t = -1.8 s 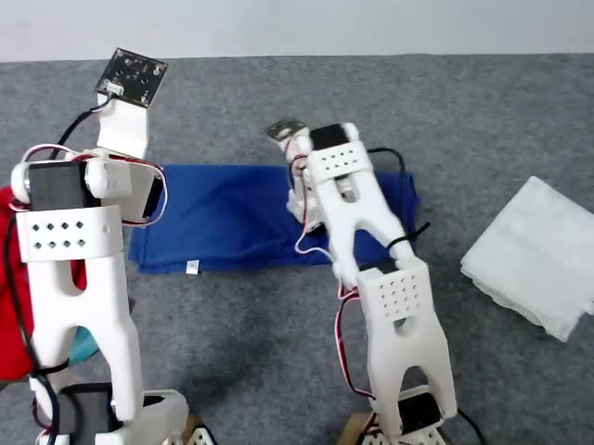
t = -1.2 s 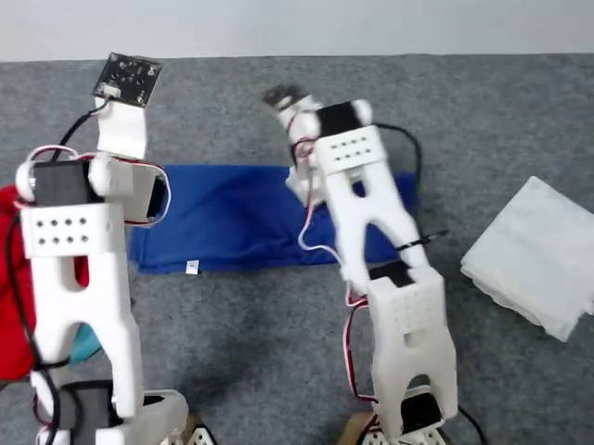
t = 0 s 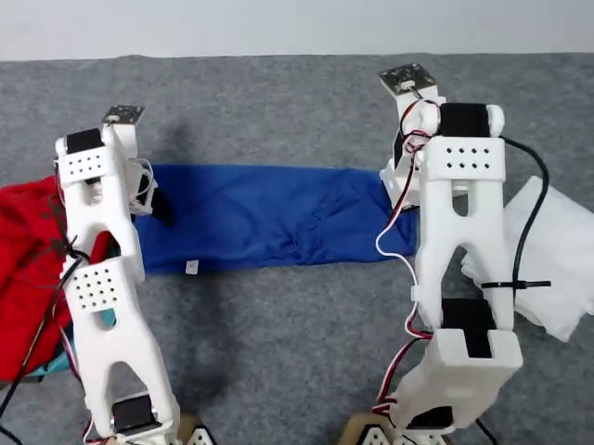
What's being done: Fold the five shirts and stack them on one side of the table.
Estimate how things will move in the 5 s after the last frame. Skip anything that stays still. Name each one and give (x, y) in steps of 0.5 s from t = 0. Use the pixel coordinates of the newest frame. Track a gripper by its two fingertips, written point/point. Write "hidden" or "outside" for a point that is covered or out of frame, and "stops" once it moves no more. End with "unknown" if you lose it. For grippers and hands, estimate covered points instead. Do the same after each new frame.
blue shirt: (273, 218) (269, 217) (276, 217) (312, 214) (335, 210) (342, 209) (346, 212) (346, 214) stops
left gripper: (135, 225)/(173, 226) (146, 221)/(160, 222) (171, 207)/(180, 209) (272, 191)/(279, 195) (340, 196)/(346, 202) (361, 200)/(368, 206) (367, 201)/(379, 213) (311, 204)/(324, 215) (241, 208)/(252, 215) (170, 212)/(180, 216) (154, 210)/(164, 213)
right gripper: (404, 210)/(413, 208) (404, 210)/(413, 208) (413, 204)/(423, 202) (464, 215)/(473, 215) (472, 244)/(481, 245) (468, 258)/(477, 259) (468, 260)/(477, 261) (428, 243)/(437, 243) (378, 223)/(387, 222) (328, 202)/(338, 201) (352, 209)/(361, 208)

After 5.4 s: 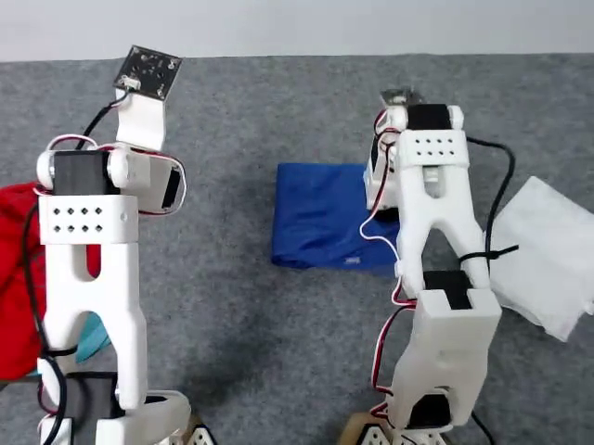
blue shirt: (346, 219) (346, 219) (346, 219) (346, 219) (346, 219) (344, 216) (346, 209) (346, 209) (346, 211) (351, 211) (375, 201)
left gripper: (151, 207)/(162, 210) (161, 205)/(171, 208) (154, 207)/(164, 210) (104, 215)/(114, 215) (102, 222)/(112, 222) (103, 225)/(113, 225) (104, 227)/(114, 227) (104, 228)/(114, 228) (106, 233)/(116, 233) stops
right gripper: (385, 220)/(394, 220) (360, 221)/(369, 220) (368, 204)/(378, 202) (381, 190)/(393, 188) (390, 184)/(408, 184) (388, 182)/(403, 180) (388, 177)/(400, 175) (384, 186)/(397, 184) (364, 222)/(380, 222) (372, 220)/(385, 220) (405, 204)/(415, 201)

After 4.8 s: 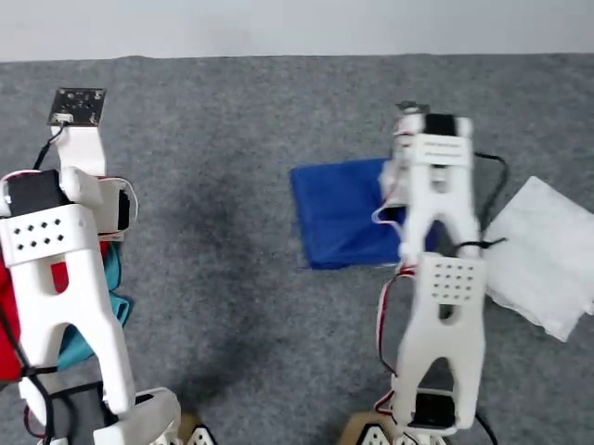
blue shirt: (367, 211) (387, 184) (387, 183) (387, 182) (387, 182) (387, 182) (416, 191) (453, 202) (489, 214) (504, 208) (513, 197)
right gripper: (394, 217)/(406, 217) (420, 184)/(429, 177) (413, 169)/(424, 168) (406, 159)/(418, 164) (397, 172)/(408, 178) (387, 185)/(398, 192) (416, 194)/(427, 201) (455, 203)/(464, 209) (494, 212)/(502, 216) (512, 204)/(519, 208) (524, 192)/(531, 196)

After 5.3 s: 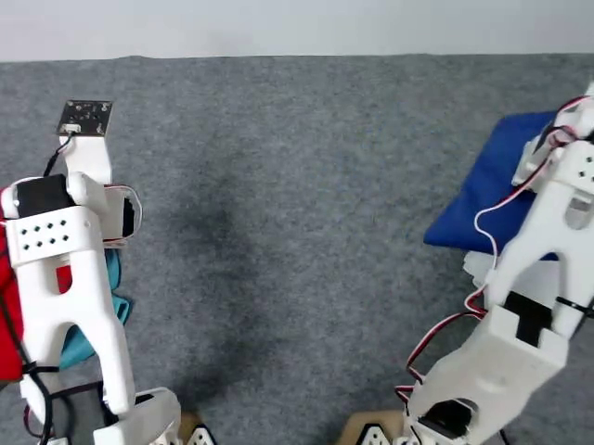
blue shirt: (518, 191) (543, 237) (547, 236) (550, 221) (551, 247) (548, 251) stops
left gripper: (111, 240)/(122, 240) (111, 240)/(122, 240) (111, 240)/(122, 240) (111, 240)/(122, 240) (111, 240)/(122, 240) (111, 240)/(122, 240) (111, 240)/(122, 240) (111, 240)/(122, 240) (111, 240)/(122, 240) (111, 244)/(126, 244) (102, 250)/(120, 250)
right gripper: (531, 184)/(538, 188) (567, 231)/(574, 236) (567, 226)/(574, 232) (570, 214)/(577, 220) (576, 244)/(584, 251) (551, 215)/(563, 224) (540, 202)/(553, 210) (527, 196)/(540, 202) (499, 223)/(511, 228) (489, 222)/(498, 227) (493, 215)/(502, 219)

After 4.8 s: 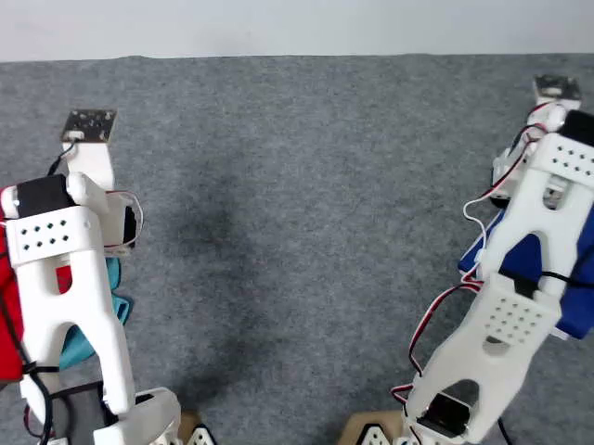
red shirt: (39, 271) (39, 270) (39, 269) (48, 256) (105, 210) (204, 237) (242, 248) stops
left gripper: (111, 248)/(131, 248) (87, 252)/(103, 253) (62, 256)/(75, 257) (46, 243)/(57, 245) (76, 181)/(87, 184) (149, 203)/(163, 207) (138, 214)/(165, 219) (98, 221)/(133, 225) (143, 239)/(172, 250) (233, 264)/(252, 287) (323, 289)/(332, 324)
right gripper: (497, 204)/(506, 208) (488, 232)/(497, 236) (479, 260)/(489, 264) (472, 283)/(482, 286) (470, 282)/(480, 286) (461, 280)/(471, 283) (407, 272)/(417, 272) (347, 270)/(358, 267) (360, 265)/(370, 263) (412, 254)/(421, 254) (463, 243)/(472, 246)

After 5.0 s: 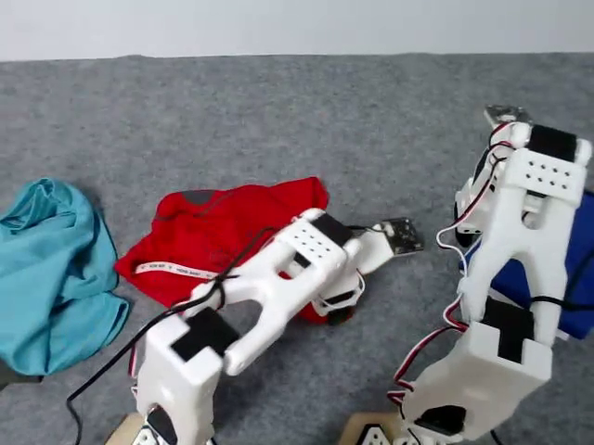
red shirt: (241, 248) (239, 248) (231, 241) (210, 248) (181, 264) (154, 277) (140, 282) (143, 281) (153, 274) (164, 267) (171, 262)
left gripper: (323, 289)/(332, 324) (316, 298)/(319, 306) (206, 242)/(214, 247) (126, 235)/(135, 238) (65, 262)/(74, 262) (16, 283)/(25, 282) outside (2, 309)/(6, 307) (12, 303)/(18, 301) (23, 297)/(31, 295) (31, 291)/(40, 289)
right gripper: (463, 243)/(472, 246) (463, 243)/(472, 246) (428, 238)/(437, 239) (374, 245)/(383, 242) (306, 259)/(316, 252) (251, 270)/(263, 258) (239, 270)/(255, 255) (214, 265)/(225, 253) (219, 244)/(229, 234) (225, 223)/(233, 215) (228, 210)/(236, 204)

